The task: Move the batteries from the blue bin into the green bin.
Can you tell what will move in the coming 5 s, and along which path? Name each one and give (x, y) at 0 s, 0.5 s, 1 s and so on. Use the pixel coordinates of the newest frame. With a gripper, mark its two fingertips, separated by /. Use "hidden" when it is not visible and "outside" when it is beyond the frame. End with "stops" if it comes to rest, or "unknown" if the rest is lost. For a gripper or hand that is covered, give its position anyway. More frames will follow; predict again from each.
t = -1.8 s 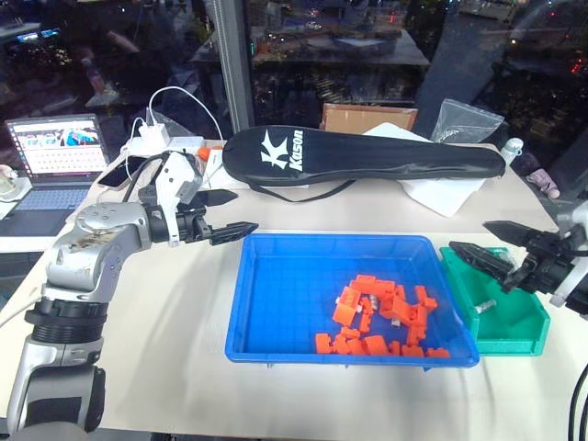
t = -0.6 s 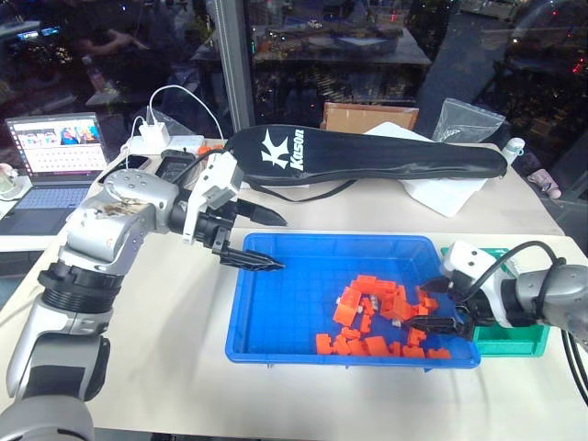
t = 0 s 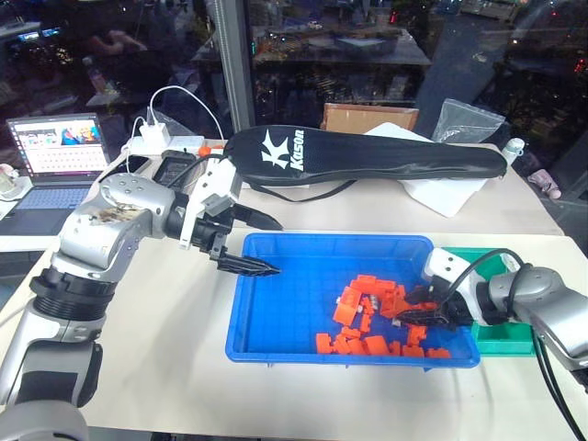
silver battery: (397, 314) (395, 312) (395, 312) (395, 312) (395, 312) (397, 313) (416, 292) (460, 281) (488, 285) hidden hidden
chunky orange block cluster: (401, 308) (401, 263) (401, 260) stops
left gripper: (282, 229)/(280, 271) (282, 226)/(280, 269) (285, 230)/(283, 273) (287, 234)/(285, 277) (288, 237)/(286, 280) (288, 238)/(285, 282) (290, 236)/(288, 280) (294, 236)/(292, 280) (294, 238)/(292, 281) (291, 241)/(288, 285) (288, 244)/(285, 288)
right gripper: (403, 299)/(395, 317) (411, 253)/(402, 272) (405, 268)/(400, 296) (399, 283)/(397, 319) (397, 293)/(395, 332) (396, 297)/(391, 328) (413, 277)/(406, 304) (459, 267)/(448, 292) (458, 253)/(446, 282) (403, 245)/(392, 278) (377, 262)/(368, 284)

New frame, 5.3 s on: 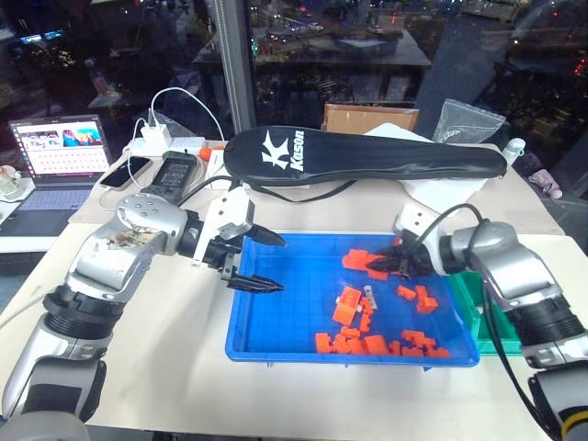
silver battery: (369, 297) (369, 296) (368, 295) (368, 295) (372, 292) (400, 279) (473, 275) (471, 287) (465, 289) hidden hidden
stepped orange block cluster: (366, 263) (348, 255) (341, 255) stops
right gripper: (373, 254)/(366, 266) (375, 247)/(367, 271) (383, 255)/(377, 290) (376, 277)/(373, 312) (371, 275)/(369, 306) (398, 267)/(396, 292) (473, 263)/(465, 288) (479, 248)/(468, 279) (459, 230)/(451, 268) (406, 251)/(412, 289) (354, 271)/(374, 309)

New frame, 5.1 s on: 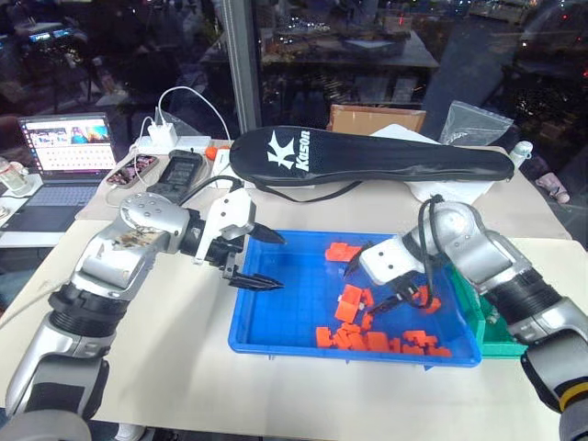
silver battery: (347, 302) (347, 302) (349, 304) (349, 304) (349, 304) (349, 304) (350, 303) (373, 272) hidden hidden hidden
silver battery: (492, 311) hidden hidden hidden (492, 311) hidden hidden (503, 317) (499, 315) (494, 312) (492, 311)
large orange block: (345, 302) (347, 303) (348, 292) (373, 286) (396, 280) (402, 277) hidden (402, 277) (400, 276) (395, 274) (393, 274)
small orange block: (363, 296) hidden (370, 300) (370, 300) (370, 300) (370, 300) (370, 300) (379, 301) (376, 301) (373, 299) (371, 299)
left gripper: (286, 242)/(284, 286) (282, 251)/(280, 295) (281, 252)/(279, 296) (284, 251)/(282, 295) (286, 249)/(284, 293) (286, 246)/(284, 290) (286, 245)/(285, 289) (294, 242)/(293, 286) (301, 235)/(301, 278) (304, 227)/(306, 269) (299, 220)/(303, 259)
right gripper: (344, 276)/(367, 313) (331, 285)/(356, 316) (336, 283)/(355, 303) (364, 273)/(376, 294) (367, 259)/(369, 288) (345, 261)/(335, 295) (349, 288)/(341, 310) (374, 265)/(371, 279) (417, 247)/(410, 266) (461, 249)/(451, 278) (481, 248)/(467, 284)

